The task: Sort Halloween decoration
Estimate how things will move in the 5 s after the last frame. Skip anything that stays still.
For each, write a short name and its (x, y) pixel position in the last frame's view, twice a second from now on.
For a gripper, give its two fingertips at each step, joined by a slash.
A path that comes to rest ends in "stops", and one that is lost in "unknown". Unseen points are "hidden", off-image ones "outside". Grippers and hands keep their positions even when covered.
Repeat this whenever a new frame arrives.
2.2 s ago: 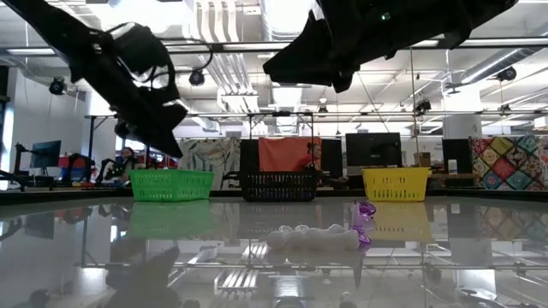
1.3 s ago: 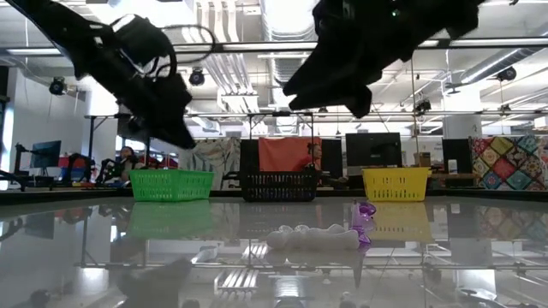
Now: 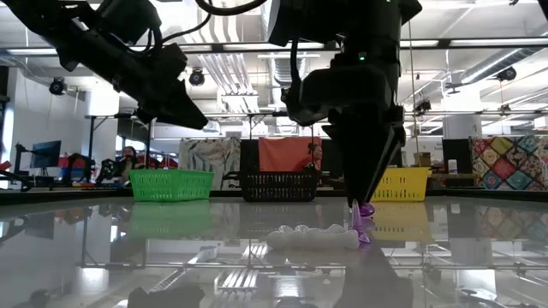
purple plastic ring: (365, 210) (353, 190) hidden hidden hidden hidden hidden hidden hidden hidden hidden
robot's left gripper: (202, 126)/(205, 124) (202, 126)/(205, 123) (210, 110)/(214, 105) (211, 100)/(212, 93) (210, 91)/(211, 83) (225, 54)/(223, 40) (250, 63)/(242, 46) (289, 132)/(278, 115) (284, 213)/(280, 235) (290, 221)/(288, 240) (290, 225)/(289, 236)
robot's right gripper: (356, 207)/(360, 207) (351, 195)/(352, 195) (285, 105)/(285, 105) (284, 156)/(284, 156) (281, 155)/(288, 155) (285, 81)/(288, 87) (350, 34)/(343, 48) outside/(428, 12) outside/(444, 5) outside/(438, 18) outside/(438, 18)

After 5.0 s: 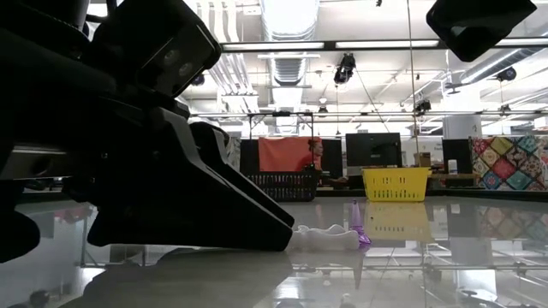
white plastic vampire teeth: (284, 235) (276, 186) hidden hidden hidden hidden hidden hidden hidden hidden hidden
robot's left gripper: (290, 225)/(289, 236) (293, 187)/(292, 192) (245, 90)/(244, 88) (189, 133)/(195, 133) (178, 155)/(184, 156) (175, 156)/(187, 157) (201, 124)/(213, 121) (206, 65)/(207, 55) (190, 49)/(186, 35) (189, 50)/(185, 38) (188, 53)/(184, 41)
robot's right gripper: outside/(438, 18) outside/(438, 18) outside/(437, 17) (419, 7)/(405, 27) (411, 10)/(398, 30) (411, 9)/(399, 30) (410, 9)/(400, 33) (389, 41)/(392, 68) (397, 97)/(407, 108) (340, 123)/(356, 135) (360, 194)/(376, 196)

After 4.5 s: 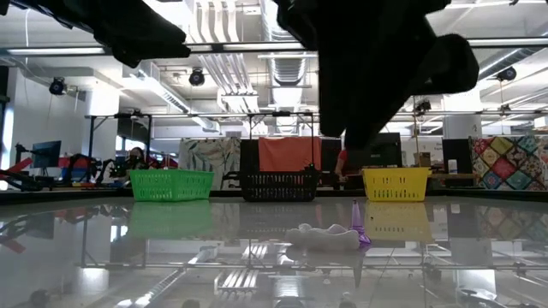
purple plastic ring: (359, 225) (368, 223) (372, 222) (370, 221) (349, 171) (311, 80) (293, 113) (283, 153) hidden hidden hidden
robot's left gripper: (189, 51)/(185, 39) (188, 54)/(184, 41) (188, 59)/(185, 47) (188, 59)/(185, 47) (188, 60)/(185, 47) (186, 59)/(183, 44) (175, 41)/(165, 21) (175, 43)/(168, 20) (183, 61)/(180, 42) (207, 76)/(204, 58) (245, 92)/(231, 77)
robot's right gripper: (338, 129)/(354, 141) (360, 194)/(375, 196) (361, 175)/(375, 175) (366, 212)/(377, 209) (373, 211)/(373, 210) (313, 75)/(313, 75) (297, 98)/(297, 98) (281, 159)/(281, 159) (278, 157)/(281, 157) (292, 90)/(293, 93) (383, 48)/(375, 56)

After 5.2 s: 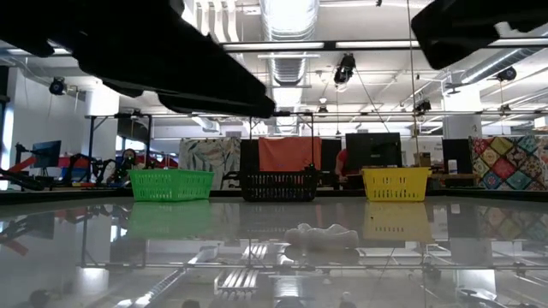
white plastic vampire teeth: (301, 234) (301, 234) (300, 234) (298, 236) (298, 235) (272, 171) hidden hidden hidden hidden hidden
robot's left gripper: (269, 107)/(260, 96) (302, 142)/(290, 133) (309, 216)/(295, 231) (306, 228)/(294, 242) (306, 230)/(299, 238) (285, 187)/(280, 188) (202, 132)/(206, 130) (173, 152)/(177, 152) (175, 156)/(185, 158) (197, 129)/(206, 126) (199, 63)/(204, 50)
robot's right gripper: (433, 26)/(419, 36) outside/(433, 1) outside/(424, 7) outside/(419, 10) outside/(419, 10) outside/(420, 11) (407, 14)/(401, 22) (397, 21)/(391, 29) (397, 22)/(392, 30) (407, 3)/(403, 15) (405, 25)/(399, 36)

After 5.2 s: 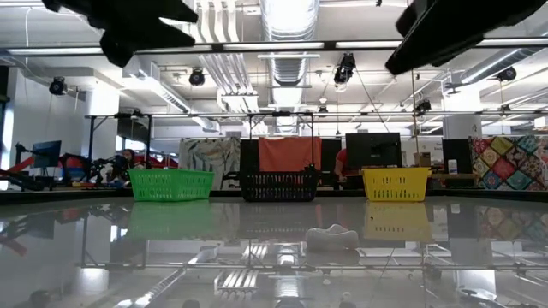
white plastic vampire teeth: (330, 232) (330, 232) (328, 232) (319, 231) (276, 202) (207, 141) (208, 127) hidden hidden hidden hidden
robot's left gripper: (194, 43)/(197, 24) (193, 28)/(193, 3) (193, 28)/(193, 3) (193, 28)/(193, 3) (192, 36)/(192, 13) outside outside outside outside outside outside
robot's right gripper: (399, 62)/(393, 69) (387, 140)/(370, 140) (343, 187)/(327, 185) (325, 245)/(314, 239) (273, 212)/(272, 212) (198, 131)/(198, 131) (182, 128)/(182, 128) (165, 148)/(165, 148) (158, 147)/(169, 149) (180, 102)/(189, 106) (248, 41)/(252, 51)

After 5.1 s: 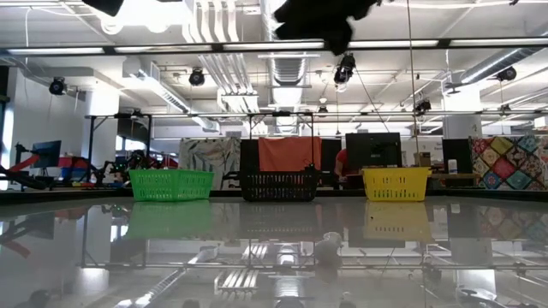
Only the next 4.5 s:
white plastic vampire teeth: (328, 247) (332, 247) (335, 247) (337, 247) (335, 248) (341, 253) hidden hidden hidden hidden
robot's left gripper: outside outside (246, 39)/(233, 4) (332, 102)/(332, 71) (335, 191)/(319, 201) (358, 240)/(358, 272) (357, 257)/(356, 275) (354, 239)/(354, 250) (261, 117)/(261, 113) (202, 115)/(206, 114)
robot's right gripper: (268, 28)/(270, 40) outside/(362, 1) outside outside outside outside outside outside outside outside

